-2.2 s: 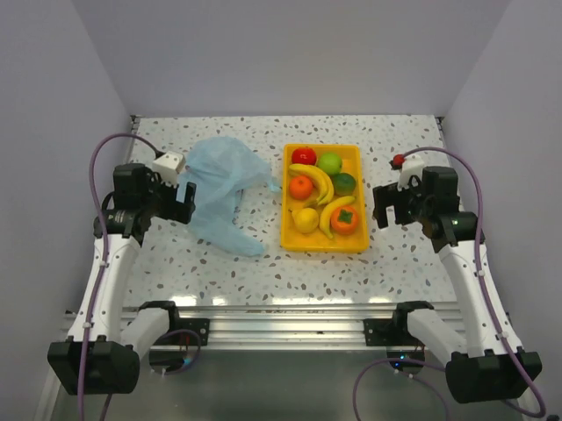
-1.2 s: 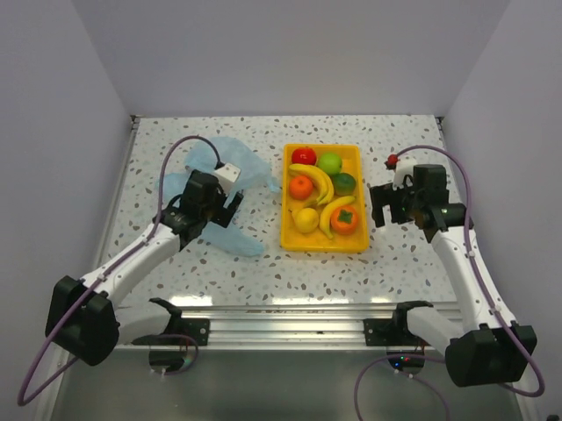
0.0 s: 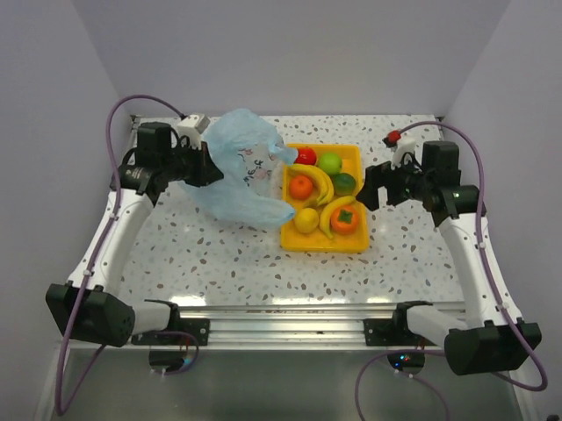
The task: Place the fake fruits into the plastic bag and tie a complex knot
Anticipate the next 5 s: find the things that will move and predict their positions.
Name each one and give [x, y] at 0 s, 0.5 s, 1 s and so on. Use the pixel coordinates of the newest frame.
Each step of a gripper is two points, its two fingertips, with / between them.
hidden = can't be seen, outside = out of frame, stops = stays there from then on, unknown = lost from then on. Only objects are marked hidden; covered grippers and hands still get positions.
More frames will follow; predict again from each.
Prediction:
light blue plastic bag: [236, 172] [239, 188] [242, 204] stops
orange persimmon with green leaves: [345, 220] [345, 220] [345, 220] [345, 220] [345, 220] [346, 218] [347, 220] [345, 221] [316, 184] [267, 177] [242, 196]
robot's left gripper: [223, 174]/[223, 174] [224, 200]/[224, 200] [219, 206]/[219, 206] [219, 212]/[219, 212] stops
robot's right gripper: [358, 196]/[384, 185] [352, 196]/[376, 185] [349, 200]/[371, 192] [339, 214]/[360, 204] [339, 222]/[362, 206] [335, 223]/[356, 205] [331, 225]/[351, 206] [334, 227]/[350, 211] [310, 180]/[328, 164] [243, 195]/[254, 173] [232, 200]/[246, 180]

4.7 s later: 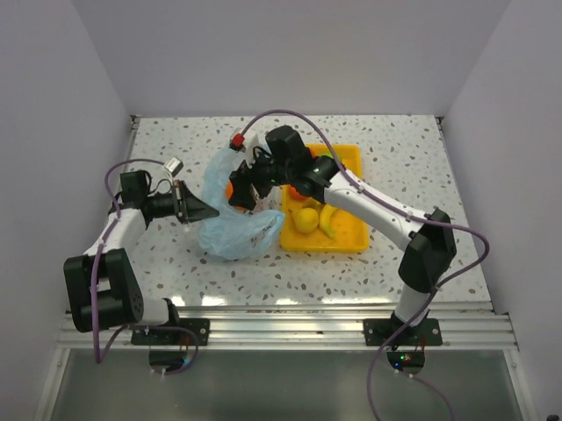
light blue plastic bag: [241, 201] [240, 200] [240, 208] [237, 207] [234, 211] [235, 214] [236, 211] [238, 210] [237, 210] [233, 191] [225, 194]
orange persimmon with green leaves: [240, 193] [245, 198] [248, 210] [248, 217] [245, 221] [247, 220] [246, 220] [247, 219] [247, 218] hidden [220, 220]
robot's left gripper: [218, 212]/[218, 212] [218, 213]/[218, 213] [217, 213]/[217, 213] [216, 213]/[216, 213] [215, 210]/[215, 210] [213, 208]/[213, 208] [212, 208]/[212, 208] [211, 204]/[211, 204] [210, 206]/[210, 206] [203, 196]/[203, 196] [182, 199]/[182, 199]
robot's right gripper: [231, 200]/[244, 179] [226, 206]/[242, 183] [233, 214]/[248, 188] [264, 208]/[274, 191] [244, 248]/[247, 232] [270, 277]/[264, 251] [271, 283]/[267, 263] [290, 277]/[287, 252] [272, 234]/[288, 229] [263, 208]/[264, 208] [258, 198]/[258, 198]

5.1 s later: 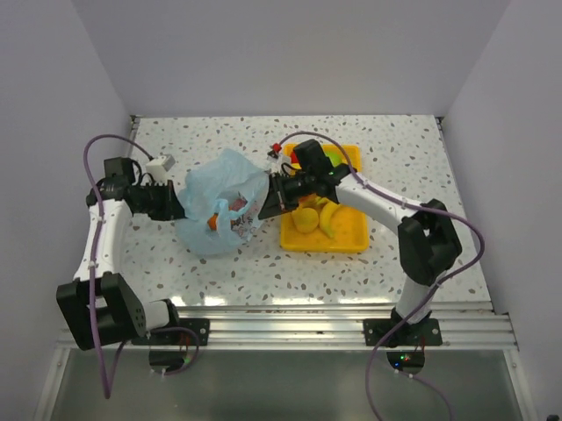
light blue plastic bag: [222, 203] [228, 198] [234, 207] [235, 204] [237, 203] [237, 202] [237, 201] [238, 200] [240, 193] [239, 184] [242, 179]
orange persimmon with green leaves: [220, 220] [242, 226] [249, 228] [249, 228] [249, 228] [249, 227] [249, 226] [249, 225] hidden hidden hidden
robot's left gripper: [188, 214]/[188, 214] [196, 197]/[204, 198] [172, 170]/[191, 186] [187, 208]/[204, 214] [208, 211]/[208, 211] [207, 207]/[207, 207] [204, 206]/[213, 210] [210, 205]/[225, 209] [215, 210]/[215, 210] [216, 206]/[216, 206] [216, 205]/[216, 205]
robot's right gripper: [259, 217]/[259, 217] [257, 218]/[257, 218] [255, 221]/[255, 221] [256, 214]/[256, 214] [258, 212]/[266, 209] [270, 188]/[290, 162] [240, 206]/[244, 171] [233, 172]/[233, 171] [274, 94]/[274, 94] [256, 156]/[276, 128] [307, 189]/[327, 174]

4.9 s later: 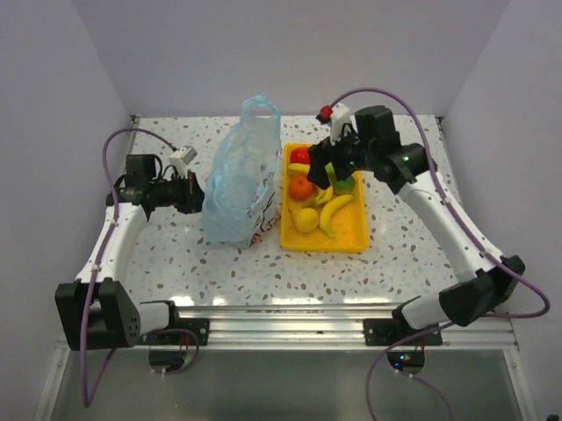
light blue plastic bag: [242, 179] [242, 178] [242, 178] [242, 178] [241, 179] [241, 181] [248, 189] stops
yellow pear: [306, 220] [306, 220] [305, 219] [295, 192] [273, 164] [257, 201] [263, 210] stops
robot's right gripper: [308, 178]/[329, 161] [308, 222]/[328, 210] [297, 230]/[318, 217] [299, 209]/[319, 196] [245, 171]/[263, 152] [243, 188]/[263, 168] [308, 177]/[331, 163] [302, 203]/[321, 196] [290, 187]/[309, 180] [287, 186]/[307, 178] [293, 192]/[312, 184]

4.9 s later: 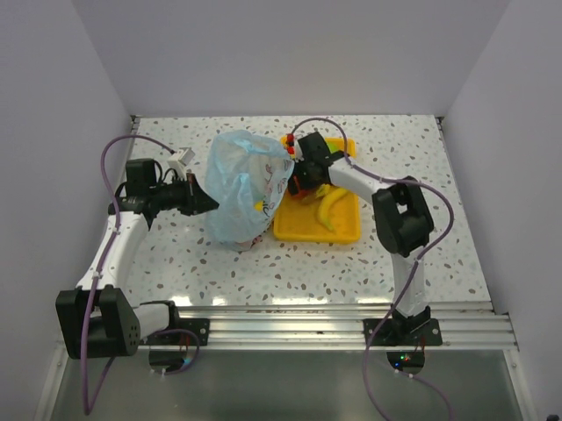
round orange: [300, 185] [311, 149] [275, 176] [253, 203] [251, 205] stops
dark green mango: hidden [338, 175] hidden [338, 175] [338, 175] [338, 175] [337, 175] [338, 171] [330, 152] [285, 184] [267, 189]
robot's right gripper: [292, 191]/[310, 183] [305, 158]/[326, 148] [261, 200]/[277, 187] [276, 185]/[298, 169] [330, 179]/[352, 170] [326, 163]/[345, 154] [327, 175]/[345, 166] [326, 182]/[344, 172] [323, 144]/[343, 132] [273, 194]/[284, 178] [254, 184]/[271, 163]

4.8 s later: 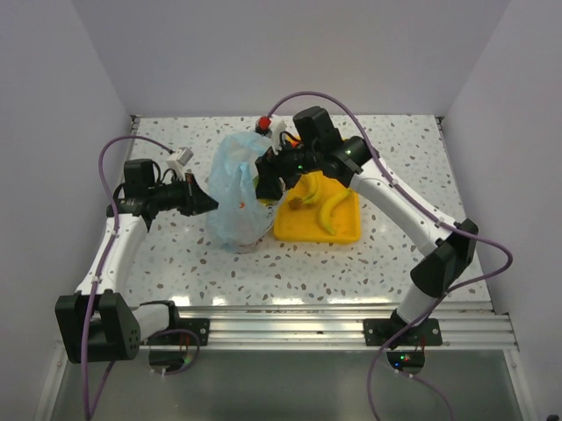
light green apple: hidden [324, 155] [324, 155] [324, 155] [324, 155] [325, 155] [330, 147] [277, 183] [268, 156] [256, 175] [246, 187]
robot's right gripper: [257, 193]/[269, 176] [254, 175]/[272, 152] [305, 198]/[314, 172] [320, 163]/[344, 156] [312, 141]/[339, 141] [315, 154]/[338, 155] [317, 151]/[341, 150] [272, 190]/[289, 176] [260, 164]/[281, 150] [244, 184]/[265, 169] [272, 179]/[293, 160]

